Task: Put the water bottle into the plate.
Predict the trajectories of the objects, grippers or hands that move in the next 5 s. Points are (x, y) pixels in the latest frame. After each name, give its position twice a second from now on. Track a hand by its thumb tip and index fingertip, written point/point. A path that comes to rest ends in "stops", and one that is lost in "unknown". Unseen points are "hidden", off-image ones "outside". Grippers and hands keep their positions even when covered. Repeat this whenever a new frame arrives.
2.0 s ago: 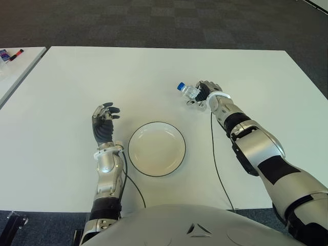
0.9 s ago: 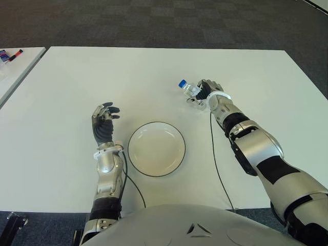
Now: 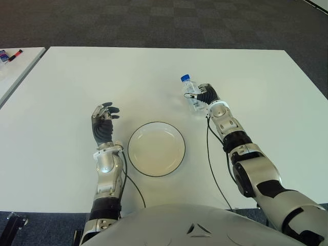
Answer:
clear water bottle with blue cap: (194, 94) (192, 93) (192, 93) (186, 97) (179, 102) (176, 106) (172, 113) (167, 123) (162, 133) (160, 141) (160, 144)
right robot hand: (184, 95)/(198, 87) (184, 95)/(198, 87) (183, 95)/(197, 87) (178, 100)/(192, 89) (172, 106)/(184, 92) (169, 112)/(180, 93) (166, 120)/(175, 99) (161, 131)/(169, 107) (158, 143)/(163, 116) (156, 152)/(159, 125) (156, 154)/(158, 128)

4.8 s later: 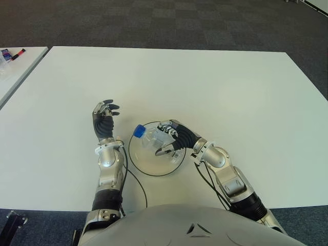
clear water bottle with blue cap: (160, 143) (161, 144) (162, 145) (163, 145) (164, 144) (163, 142) (163, 141) (164, 139) (165, 135) (163, 139) (162, 140)
right robot hand: (155, 154)/(158, 127) (156, 155)/(159, 128) (157, 155)/(160, 129) (160, 158)/(161, 130) (161, 157)/(162, 129) (160, 155)/(161, 128) (160, 153)/(161, 127) (160, 151)/(162, 125) (160, 148)/(157, 116) (159, 143)/(159, 107) (159, 141)/(159, 107)

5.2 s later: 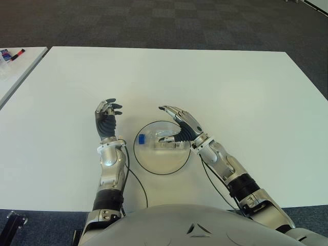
right robot hand: (158, 141)/(159, 107) (159, 141)/(159, 107) (161, 136)/(162, 102) (163, 128)/(167, 90) (168, 123)/(173, 83) (181, 106)/(188, 80) (193, 92)/(197, 81) (195, 93)/(198, 84) (195, 95)/(198, 88) (191, 100)/(196, 93) (188, 104)/(191, 100)

